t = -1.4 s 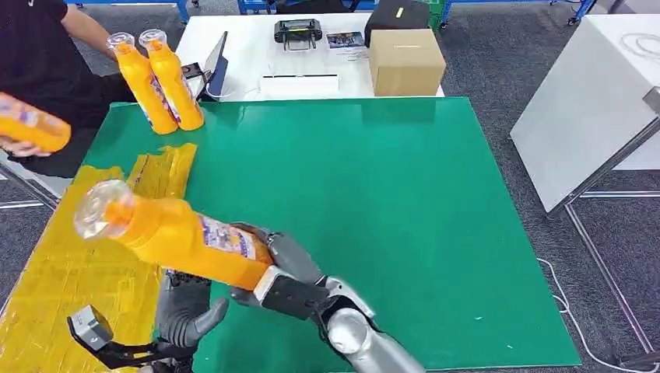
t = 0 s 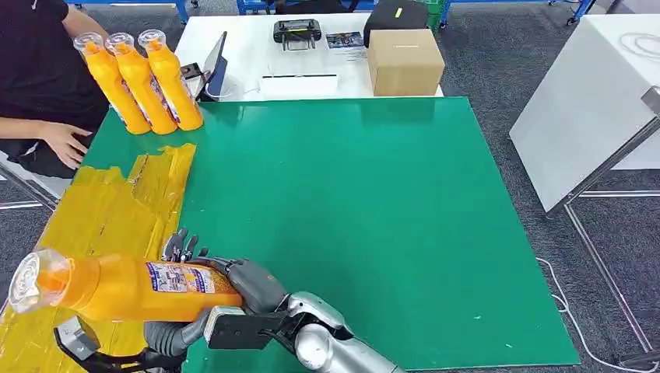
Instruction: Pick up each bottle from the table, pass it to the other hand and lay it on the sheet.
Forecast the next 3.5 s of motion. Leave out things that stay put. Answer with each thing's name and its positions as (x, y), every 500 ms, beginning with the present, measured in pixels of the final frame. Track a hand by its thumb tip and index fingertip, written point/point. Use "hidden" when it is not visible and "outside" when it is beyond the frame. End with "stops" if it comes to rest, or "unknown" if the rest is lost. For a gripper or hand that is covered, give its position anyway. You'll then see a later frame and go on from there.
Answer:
orange juice bottle: (132, 287) (136, 286) (144, 284) (151, 286) (151, 286) (151, 277) (135, 293) (126, 303)
left robot hand: (208, 311)/(183, 230) (208, 310)/(178, 231) (207, 310)/(175, 230) (203, 309)/(178, 240) (200, 306)/(176, 257) (193, 294)/(166, 251) (156, 314)/(148, 265) (134, 326)/(137, 274)
right robot hand: (205, 312)/(188, 264) (205, 314)/(190, 266) (209, 316)/(196, 268) (213, 320)/(200, 271) (220, 326)/(206, 273) (251, 332)/(237, 266) (280, 309)/(268, 241) (297, 295)/(287, 226)
human hand: (92, 133)/(88, 151) (91, 129)/(93, 139) outside outside outside outside outside outside

